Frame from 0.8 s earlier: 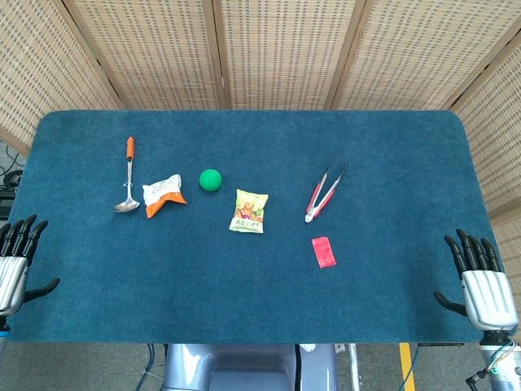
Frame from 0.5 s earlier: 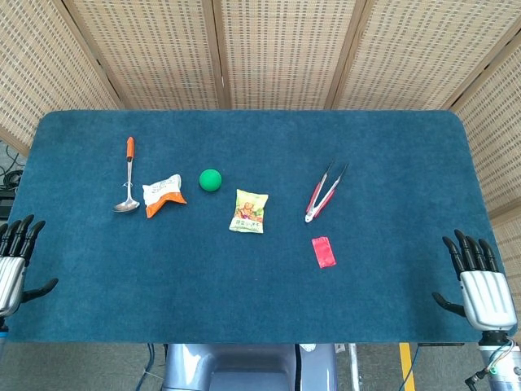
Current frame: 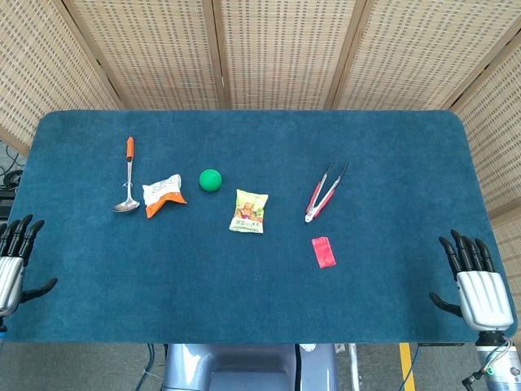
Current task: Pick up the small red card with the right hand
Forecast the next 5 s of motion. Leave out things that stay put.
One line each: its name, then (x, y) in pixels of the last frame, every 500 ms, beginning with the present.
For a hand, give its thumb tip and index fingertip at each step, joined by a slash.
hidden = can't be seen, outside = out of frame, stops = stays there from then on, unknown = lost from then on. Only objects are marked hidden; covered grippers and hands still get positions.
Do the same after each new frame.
right robot hand: (431, 294)/(440, 238) (411, 294)/(418, 238) (369, 288)/(367, 235) (328, 278)/(321, 229) (319, 268)/(313, 221) (322, 267)/(318, 222) (325, 267)/(320, 222) (324, 259)/(320, 218) (322, 257)/(322, 226) (322, 257)/(324, 237) (324, 257)/(327, 245)

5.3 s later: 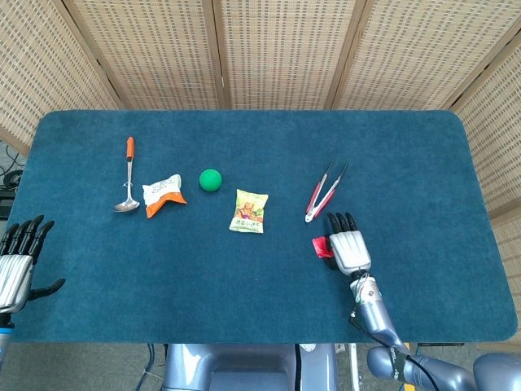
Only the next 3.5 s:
small red card: (323, 247) (324, 248) (323, 248) (319, 248) (316, 238) (331, 237) (374, 270) (403, 299)
right robot hand: (326, 257)/(329, 247) (330, 259)/(334, 251) (329, 258)/(331, 251) (324, 254)/(325, 248) (319, 239)/(320, 234) (339, 240)/(341, 222) (382, 272)/(384, 226) (410, 299)/(415, 241)

